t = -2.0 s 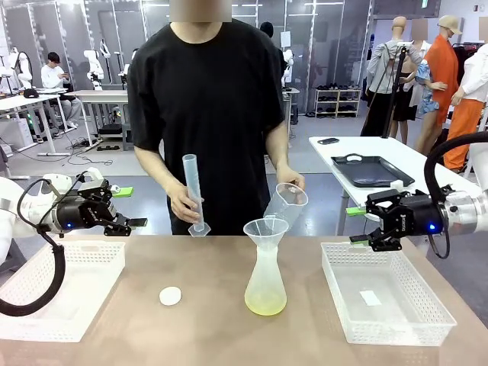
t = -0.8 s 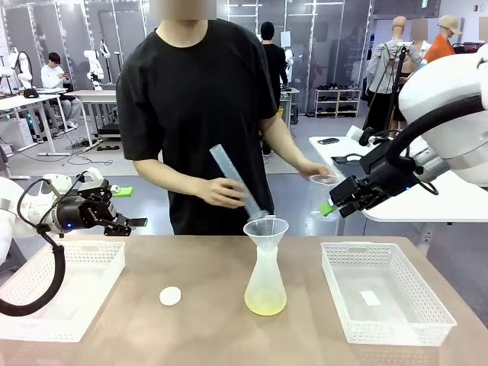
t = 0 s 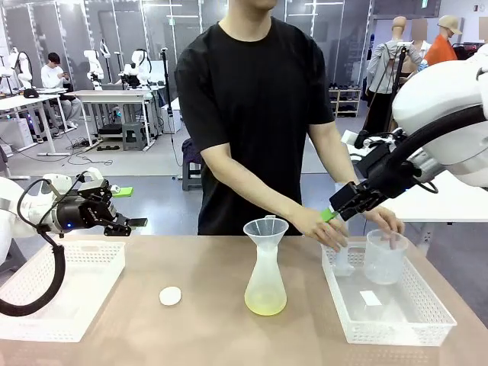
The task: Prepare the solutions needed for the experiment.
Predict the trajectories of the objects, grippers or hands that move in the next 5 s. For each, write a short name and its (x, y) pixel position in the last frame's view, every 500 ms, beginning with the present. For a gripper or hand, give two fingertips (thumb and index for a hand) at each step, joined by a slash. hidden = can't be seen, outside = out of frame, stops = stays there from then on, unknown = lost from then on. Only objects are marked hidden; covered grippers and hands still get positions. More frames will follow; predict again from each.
clear graduated cylinder: (342, 230) (350, 238) stops
hand on the left: (343, 226)/(347, 236) (332, 234)/(337, 241) (243, 204)/(244, 210) (175, 232)/(171, 241) (169, 233)/(165, 242) (168, 234)/(164, 243) (172, 234)/(168, 243) (180, 234)/(175, 243) stops
hand on the right: (386, 231)/(397, 234) (374, 232)/(386, 238) (319, 216)/(327, 221) (288, 230)/(294, 236) (278, 228)/(284, 234) (277, 228)/(282, 235) (283, 229)/(287, 235) (289, 231)/(294, 237) stops
robot's right gripper: (342, 218)/(324, 217) (319, 215)/(300, 220) (307, 202)/(285, 206) (301, 204)/(278, 208) (307, 208)/(283, 212) (306, 218)/(281, 220) (305, 217)/(280, 218) (305, 220)/(279, 220) (305, 221)/(279, 220) stops

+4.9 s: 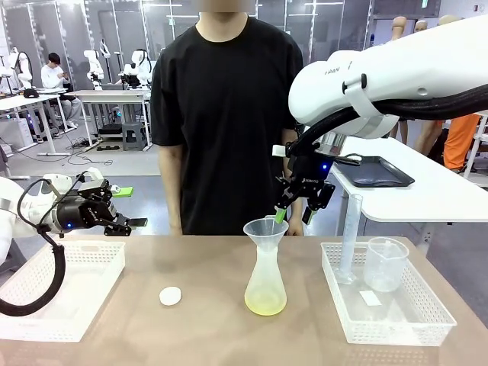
clear plastic funnel: (266, 239) (267, 238) (268, 238) (267, 236) (265, 234) (264, 229) (265, 219) (267, 207) (307, 203) (347, 199) (387, 195)
robot's right gripper: (304, 223)/(279, 221) (299, 231)/(274, 229) (288, 234)/(279, 233) (281, 232)/(279, 232) (279, 231)/(277, 231) (279, 224)/(277, 224) (278, 215)/(276, 214) (281, 203)/(279, 203) (293, 188)/(291, 188) (340, 188)/(338, 188) (398, 192)/(396, 191)

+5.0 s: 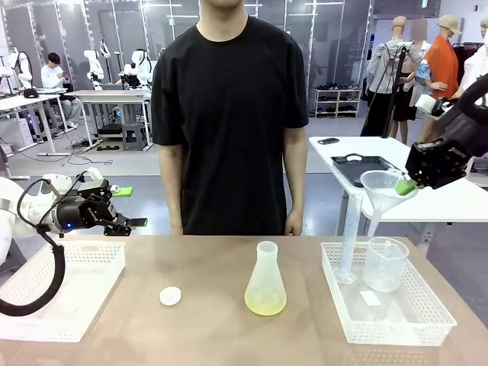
clear plastic funnel: (387, 195) (389, 199) (384, 214) (375, 245) (368, 263) (365, 274) (379, 301) stops
conical flask with yellow liquid: (265, 281) (265, 281) (261, 272) (249, 249) (249, 238) (246, 225) (246, 223) (246, 219) stops
white screw cap: (170, 296) (170, 296) (170, 296) (170, 296) (170, 296) (170, 296) (238, 183) (242, 185) stops
hand on the left: (182, 233)/(178, 242) (182, 233)/(178, 242) (181, 232)/(177, 242) (179, 231)/(175, 240) (182, 230)/(177, 236) (181, 294)/(179, 302) (234, 177)/(239, 187) (242, 180)/(246, 189) (247, 174)/(235, 186) (240, 179)/(236, 190) (242, 181)/(240, 192)
hand on the right: (287, 231)/(294, 239) (270, 230)/(281, 243) (253, 240)/(267, 256) (247, 214)/(252, 232) (244, 204)/(249, 220) (237, 196)/(249, 205) (236, 194)/(245, 204) (236, 192)/(243, 200) stops
robot's right gripper: (398, 192)/(396, 191) (404, 195)/(402, 195) (398, 213)/(396, 212) (393, 246)/(391, 245) (384, 264)/(382, 263) (387, 273)/(380, 270) (390, 276)/(374, 267) (390, 275)/(374, 267) (390, 275)/(374, 267) (389, 272)/(372, 263) (369, 239)/(357, 227)

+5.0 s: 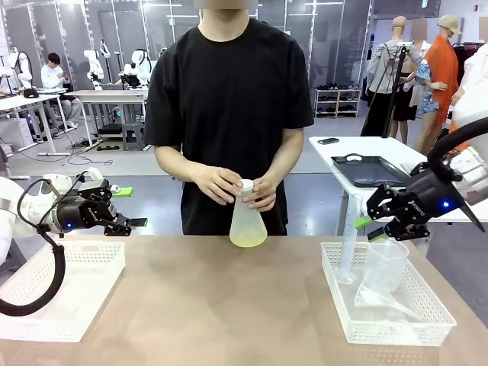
clear graduated cylinder: (350, 239) (350, 239) (350, 239) (350, 239) (350, 239) (350, 239) (350, 239) (350, 239) (350, 239) (350, 239) (347, 228)
clear plastic beaker: (385, 265) (385, 265) (385, 265) (385, 265) (385, 265) (385, 265) (385, 265) (385, 265) (385, 265) (385, 265) (381, 252)
clear plastic funnel: (379, 300) (379, 300) (379, 300) (379, 300) (379, 300) (379, 300) (379, 300) (379, 300) (379, 300) (379, 300) (374, 286)
conical flask with yellow liquid: (248, 217) (247, 218) (240, 224) (226, 254) (217, 284) (214, 287) stops
white screw cap: (244, 186) (243, 188) (237, 193) (221, 220) (216, 249) (213, 253) stops
white perforated plastic basket: (383, 294) (383, 294) (383, 294) (383, 294) (383, 294) (383, 294) (383, 294) (383, 294) (383, 294) (383, 294) (379, 280)
hand on the left: (242, 181)/(240, 192) (244, 176)/(234, 193) (241, 187)/(235, 200) (232, 215)/(217, 228) (225, 242)/(209, 253) (212, 235)/(197, 239) (223, 231)/(216, 234) (241, 228)/(243, 231) (294, 248)/(302, 257) (358, 294)/(367, 309) (378, 298)/(387, 311)
hand on the right: (237, 191)/(244, 199) (237, 193)/(245, 201) (242, 194)/(248, 203) (272, 203)/(275, 210) (282, 213)/(285, 221) (278, 217)/(282, 225) (281, 215)/(285, 223) (286, 211)/(289, 219) (308, 213)/(314, 221) (330, 229)/(345, 238) (340, 229)/(359, 239)
robot's left gripper: (133, 194)/(146, 221) (133, 194)/(146, 221) (133, 194)/(146, 221) (133, 194)/(146, 221) (133, 194)/(146, 221) (133, 194)/(146, 221) (133, 194)/(146, 221) (133, 193)/(146, 219) (122, 207)/(137, 223) (129, 232)/(140, 224) (131, 239)/(142, 227)
robot's right gripper: (369, 239)/(357, 227) (361, 229)/(357, 212) (367, 222)/(366, 204) (364, 212)/(365, 192) (366, 218)/(367, 187) stops

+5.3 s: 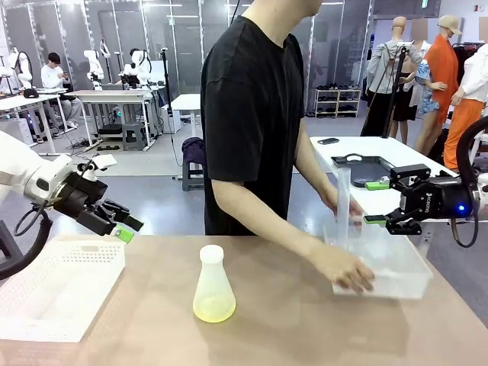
clear graduated cylinder: (343, 211) (328, 166) (327, 141) (350, 139) (354, 144) stops
clear plastic beaker: (376, 233) (355, 182) (351, 153) (367, 151) (372, 157) stops
clear plastic funnel: (368, 265) (348, 204) (353, 167) (371, 165) (374, 169) (375, 169) (375, 169) (375, 169) (375, 169) (375, 169) hidden
white perforated plastic basket: (374, 259) (351, 194) (348, 162) (365, 159) (368, 163) stops
hand on the left: (368, 268)/(374, 278) (348, 201)/(352, 206) (351, 164)/(355, 169) (371, 159)/(375, 163) (375, 163)/(379, 168) (330, 188)/(335, 194) (296, 204)/(299, 210) (320, 194)/(323, 201) (356, 178)/(361, 185) (385, 165)/(391, 173) (385, 165)/(391, 173)
hand on the right: (339, 213)/(358, 225) (324, 168)/(340, 172) (326, 143)/(339, 145) (340, 145)/(352, 145) (343, 147)/(355, 149) (343, 152)/(357, 153) (343, 153)/(358, 153) (344, 152)/(359, 153) stops
robot's left gripper: (131, 238)/(142, 227) (141, 239)/(154, 221) (163, 255)/(184, 230) (168, 254)/(190, 230) (181, 256)/(202, 233) (181, 250)/(203, 230) (180, 257)/(205, 237) (185, 264)/(211, 245) (186, 271)/(213, 252) (186, 274)/(213, 255) (188, 279)/(215, 261)

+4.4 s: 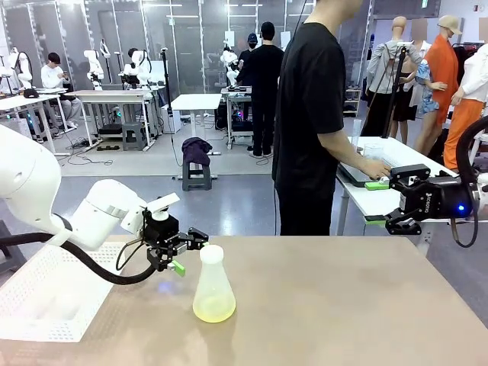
conical flask with yellow liquid: (213, 287) (213, 287) (213, 287) (213, 287) (213, 287) (213, 287) (214, 287) (215, 286) (214, 283) (208, 269) (199, 246)
white screw cap: (212, 254) (212, 254) (212, 254) (212, 254) (212, 254) (212, 254) (214, 253) (217, 252) (215, 249) (209, 235) (197, 211)
robot's left gripper: (186, 274)/(213, 255) (187, 278)/(215, 260) (193, 280)/(219, 260) (200, 281)/(226, 261) (202, 281)/(230, 262) (210, 281)/(238, 263) (221, 278)/(238, 267) (231, 274)/(233, 273) (228, 275)/(235, 271) (222, 263)/(229, 259) (200, 220)/(208, 216)

